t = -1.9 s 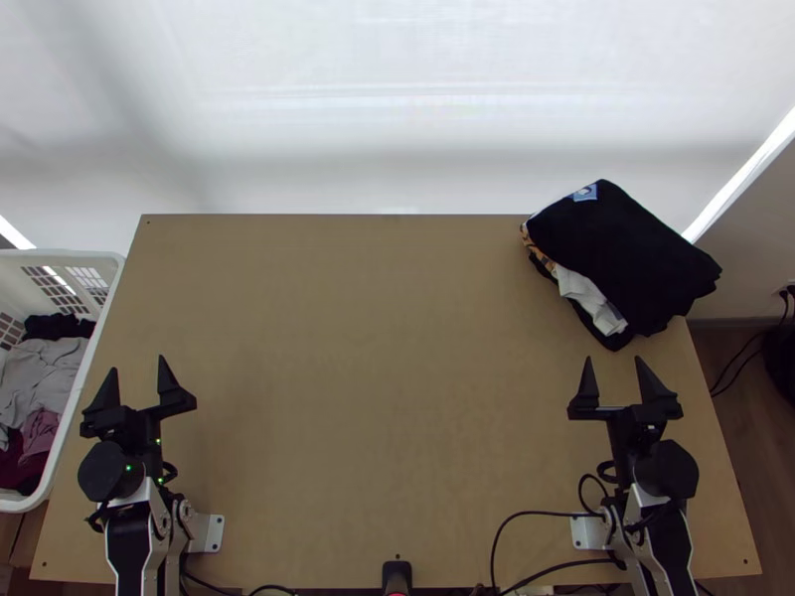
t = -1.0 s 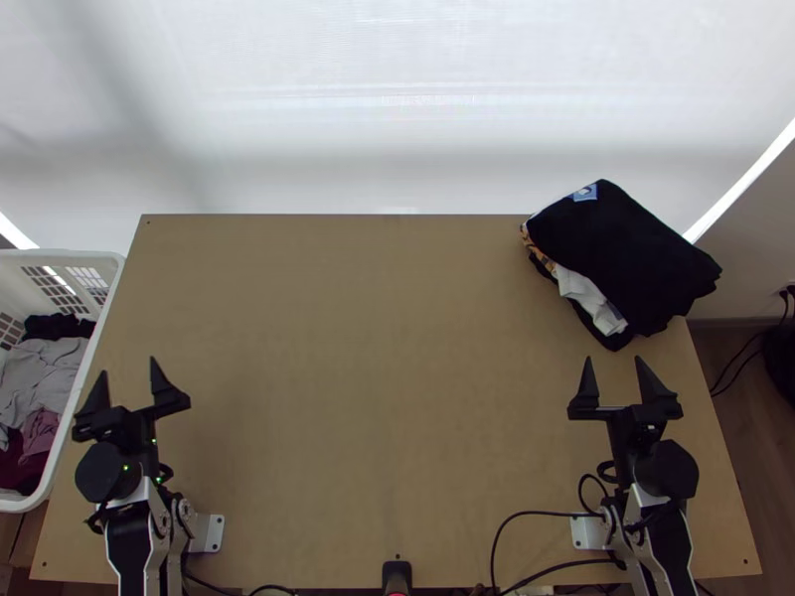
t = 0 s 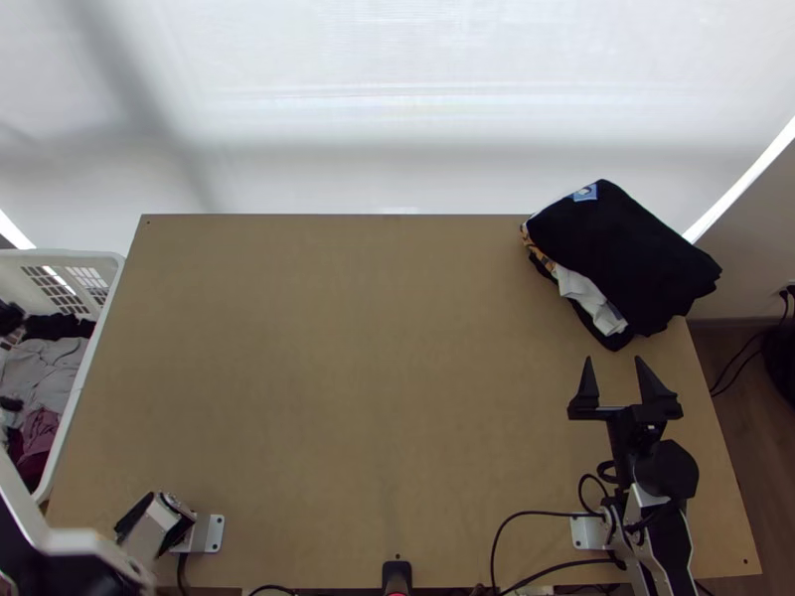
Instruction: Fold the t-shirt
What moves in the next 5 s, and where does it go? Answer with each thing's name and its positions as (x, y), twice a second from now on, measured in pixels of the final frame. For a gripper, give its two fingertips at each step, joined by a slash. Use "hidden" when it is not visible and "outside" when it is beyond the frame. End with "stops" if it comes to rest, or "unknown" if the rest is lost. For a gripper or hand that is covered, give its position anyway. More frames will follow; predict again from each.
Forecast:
grey t-shirt: (35, 379) (35, 379) (35, 379) (35, 379) (36, 377) (35, 369) (7, 320) (32, 328) (40, 346) (49, 364) (53, 375)
robot's left gripper: outside (3, 373)/(3, 373) (29, 394)/(29, 394) (56, 398)/(56, 398) (59, 400)/(59, 400) outside outside outside outside (23, 352)/(23, 352) (49, 376)/(49, 376)

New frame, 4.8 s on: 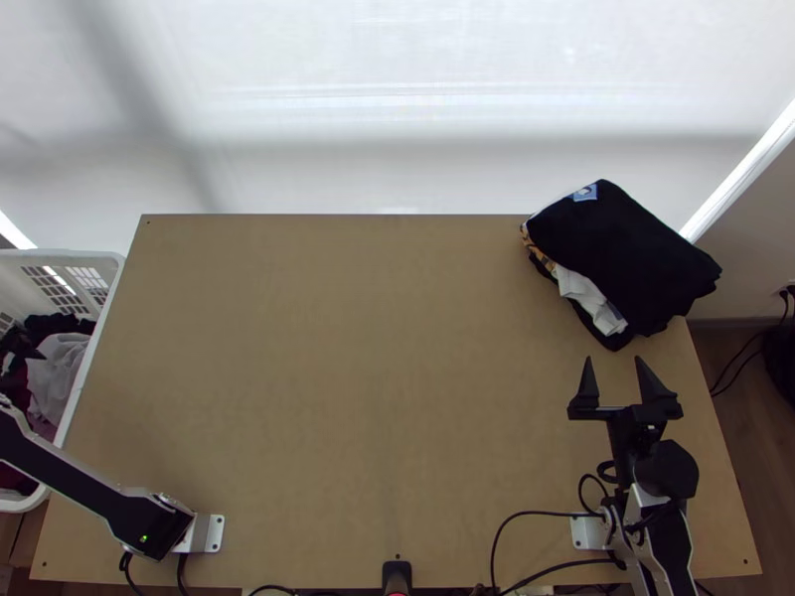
grey t-shirt: (53, 375) (53, 375) (52, 363) (44, 304) (81, 279) (162, 290) (270, 315) (294, 325) (296, 331) stops
robot's left gripper: (37, 366)/(37, 366) (60, 381)/(60, 381) (17, 346)/(17, 346) outside (39, 159)/(98, 138) (193, 171)/(255, 171) (361, 225)/(419, 250) (407, 251)/(463, 276) (284, 263)/(330, 273) (274, 326)/(314, 335) (282, 312)/(282, 312)

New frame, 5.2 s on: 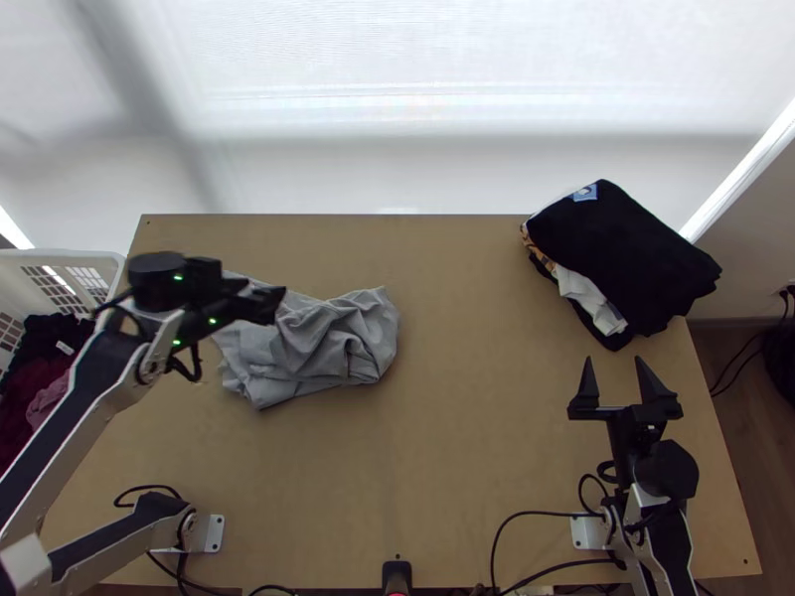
robot's left gripper: (268, 282)/(268, 282) (157, 251)/(157, 251) (103, 275)/(103, 275) (105, 273)/(105, 273) (103, 262)/(103, 262) (111, 270)/(111, 270) (110, 284)/(110, 284) (108, 289)/(108, 289) stops
robot's right gripper: (613, 355)/(613, 355) (613, 355)/(613, 355) (611, 355)/(611, 355) (602, 355)/(602, 355) (611, 329)/(611, 329) (503, 264)/(503, 264) (395, 275)/(395, 275) (335, 271)/(335, 271) (311, 293)/(311, 293) (317, 307)/(317, 307) (328, 304)/(328, 304)

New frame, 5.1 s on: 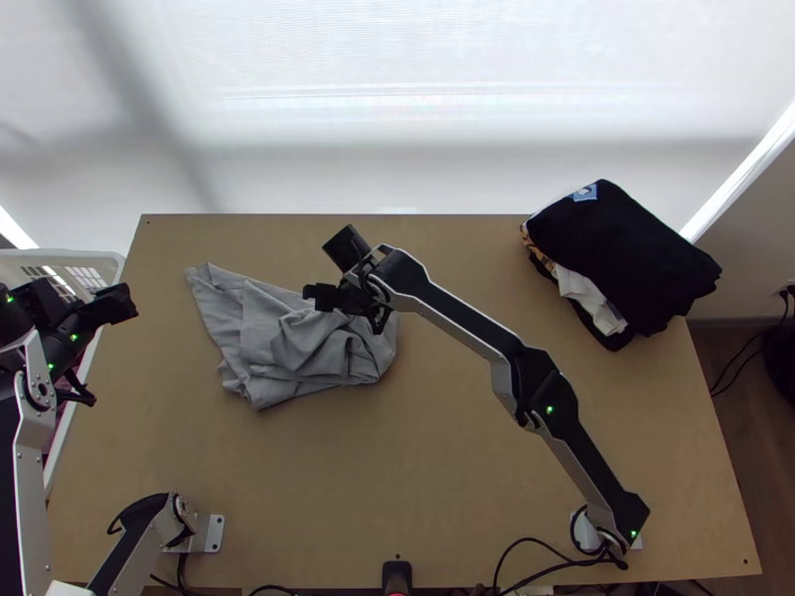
grey t-shirt: (298, 337) (299, 332) (306, 320) (311, 320) (311, 320) (312, 319) (312, 308) (307, 256) (304, 212) (366, 207) (391, 283)
robot's left gripper: (106, 291)/(106, 291) (105, 290)/(105, 290) (172, 316)/(172, 316) (224, 341)/(224, 341) (251, 358)/(251, 358) (259, 352)/(259, 352) (241, 314)/(241, 314) (154, 210)/(154, 210) (66, 140)/(66, 140) outside outside
robot's right gripper: (331, 305)/(331, 305) (333, 275)/(333, 275) (386, 226)/(386, 226) (395, 227)/(395, 227) (395, 226)/(395, 226) (395, 222)/(395, 222) (405, 213)/(405, 213) (445, 148)/(445, 148) (520, 42)/(520, 42) (736, 7)/(736, 7) outside

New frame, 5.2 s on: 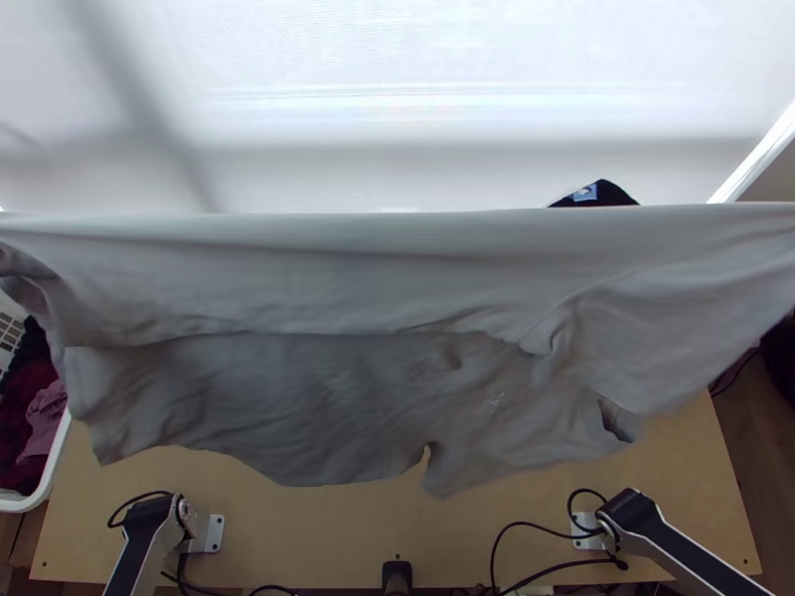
grey t-shirt: (391, 335) (392, 270) (394, 227) (395, 245) (390, 291) (386, 337) (385, 347) stops
robot's left gripper: outside (19, 192)/(19, 192) (61, 175)/(61, 175) outside (87, 288)/(87, 288) (185, 302)/(185, 302) (216, 277)/(216, 277) (220, 263)/(220, 263) (229, 288)/(229, 288) (237, 302)/(237, 302) (244, 316)/(244, 316)
robot's right gripper: outside (752, 120)/(752, 120) (688, 97)/(688, 97) outside (770, 162)/(770, 162) (573, 211)/(573, 211) (549, 200)/(549, 200) (498, 211)/(498, 211) (490, 202)/(490, 202) stops

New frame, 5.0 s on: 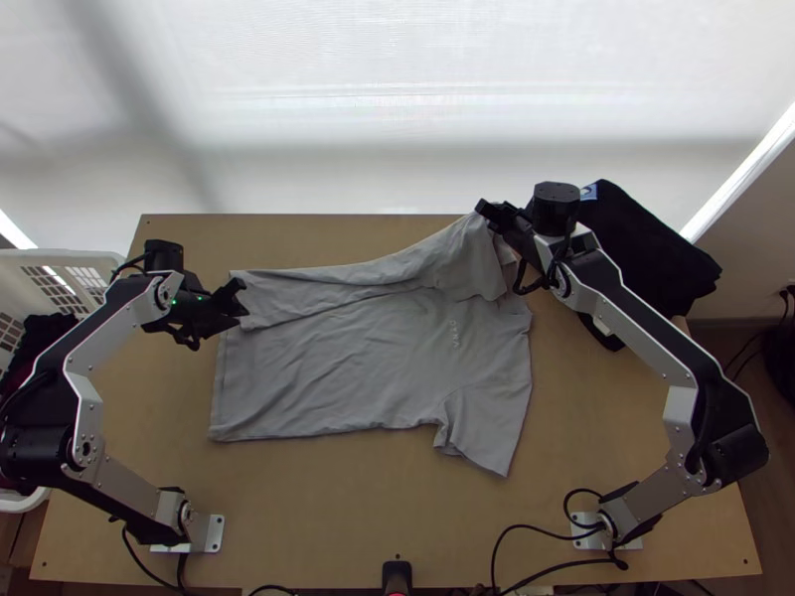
grey t-shirt: (385, 348) (385, 348) (385, 348) (380, 320) (403, 238) (414, 221) (407, 300) (401, 379) (395, 417) (387, 392) (383, 377)
robot's left gripper: (244, 316)/(244, 316) (247, 325)/(247, 325) (243, 316)/(243, 316) (185, 201)/(185, 201) (121, 128)/(121, 128) outside outside (168, 339)/(168, 339) (179, 310)/(179, 310) (194, 272)/(194, 272) (210, 249)/(210, 249)
robot's right gripper: (492, 201)/(492, 201) (492, 201)/(492, 201) (492, 200)/(492, 200) (531, 151)/(531, 151) (672, 75)/(672, 75) outside outside (632, 297)/(632, 297) (552, 295)/(552, 295) (537, 247)/(537, 247) (520, 227)/(520, 227)

